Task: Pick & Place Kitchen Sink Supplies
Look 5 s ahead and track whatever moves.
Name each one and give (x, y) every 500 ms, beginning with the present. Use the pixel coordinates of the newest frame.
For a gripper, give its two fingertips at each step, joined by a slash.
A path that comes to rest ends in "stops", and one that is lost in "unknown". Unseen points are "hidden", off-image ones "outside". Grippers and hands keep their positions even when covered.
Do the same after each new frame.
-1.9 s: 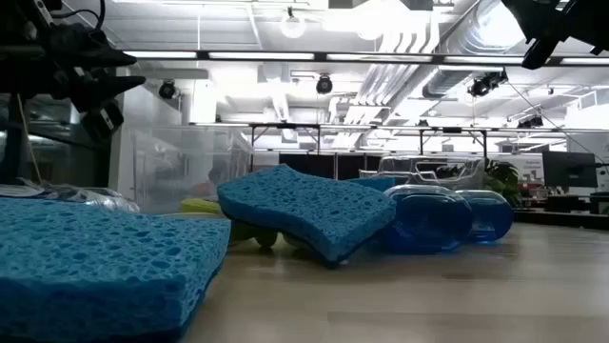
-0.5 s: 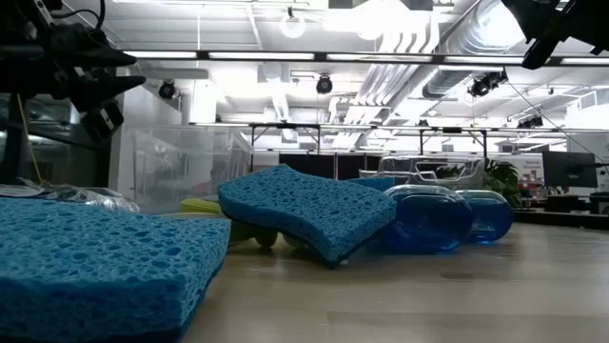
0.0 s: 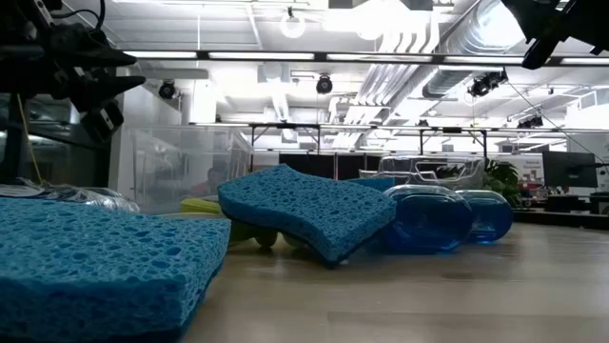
robot's right gripper: outside outside outside outside outside/(490, 16) (474, 52)/(472, 74) (471, 74)/(479, 92) (466, 50)/(479, 76) (549, 85)/(579, 99) outside outside

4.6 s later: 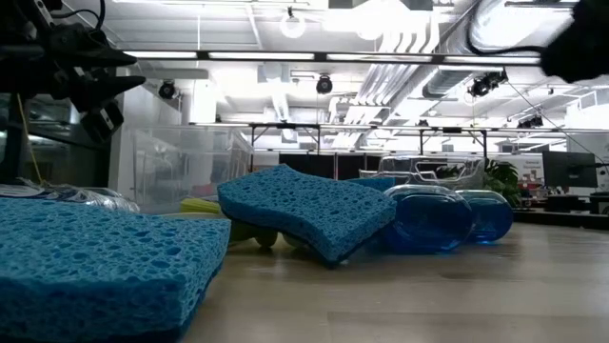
blue dish soap bottle: hidden hidden hidden hidden hidden hidden hidden hidden hidden (584, 206) (549, 200)
robot's right gripper: outside outside outside outside outside outside outside outside outside (548, 215)/(576, 221) (475, 185)/(494, 196)

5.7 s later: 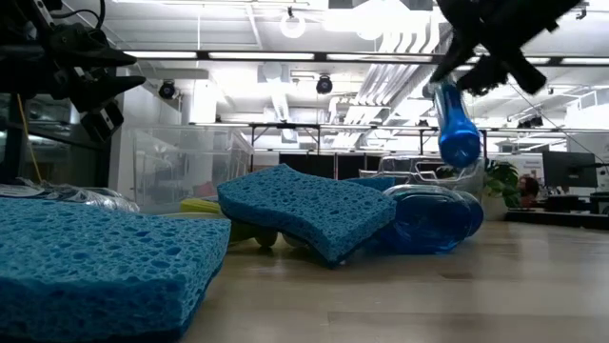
blue dish soap bottle: (455, 124) (446, 98) (429, 115) (402, 143) (394, 160) (387, 170) (386, 174) (386, 177) stops
robot's right gripper: (431, 82)/(442, 91) (427, 64)/(439, 67) (406, 83)/(417, 84) (384, 112)/(395, 113) (380, 130)/(392, 131) (378, 139)/(389, 140) (376, 144)/(388, 145) (379, 152)/(391, 152) (373, 155)/(384, 155) (370, 158)/(382, 158) (368, 161)/(387, 159)

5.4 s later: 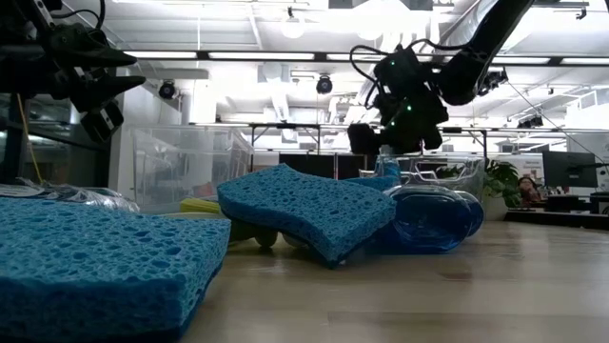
robot's right gripper: (367, 157)/(388, 155) (373, 137)/(394, 136) (368, 108)/(387, 111) (365, 76)/(383, 84) (365, 63)/(382, 77) (382, 105)/(405, 122) (382, 142)/(408, 152) (383, 177)/(418, 180) (368, 187)/(408, 188) (365, 209)/(405, 207) (360, 223)/(401, 221)

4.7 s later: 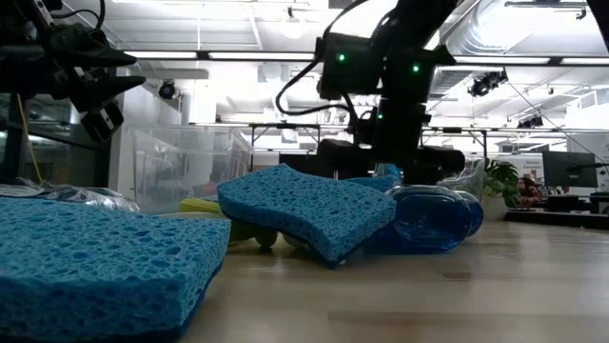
blue dish soap bottle: (445, 214) (446, 214) (452, 214) (447, 212) (424, 194) (391, 159) (387, 128) (419, 105) (452, 103) (448, 121) (430, 132)
blue wavy sponge: (307, 211) (307, 211) (300, 210) (296, 210) stops
blue sponge: (107, 270) (107, 270) (106, 272) (104, 280) (104, 286) stops
robot's right gripper: (360, 219)/(401, 217) (363, 224)/(399, 223) (373, 226)/(391, 225) (373, 222)/(391, 222) (362, 183)/(378, 186) (345, 127)/(361, 133) (352, 94)/(366, 99) (393, 67)/(407, 69) (432, 66)/(446, 65) (417, 89)/(429, 88) (402, 97)/(412, 98)

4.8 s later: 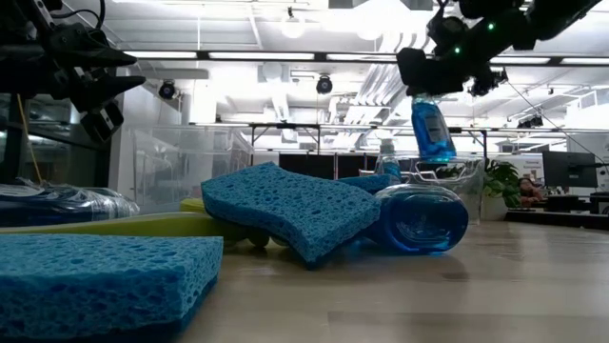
blue dish soap bottle: (432, 129) (427, 138) (433, 151) (422, 159) (417, 171) (417, 176) stops
robot's right gripper: (406, 94)/(417, 95) (405, 102)/(415, 104) (409, 114)/(419, 114) (402, 122)/(412, 123) (398, 134)/(409, 134) (400, 142)/(411, 142) (402, 143)/(413, 143) (404, 147)/(417, 148) (402, 147)/(418, 148) (404, 138)/(424, 139) (409, 117)/(429, 119)

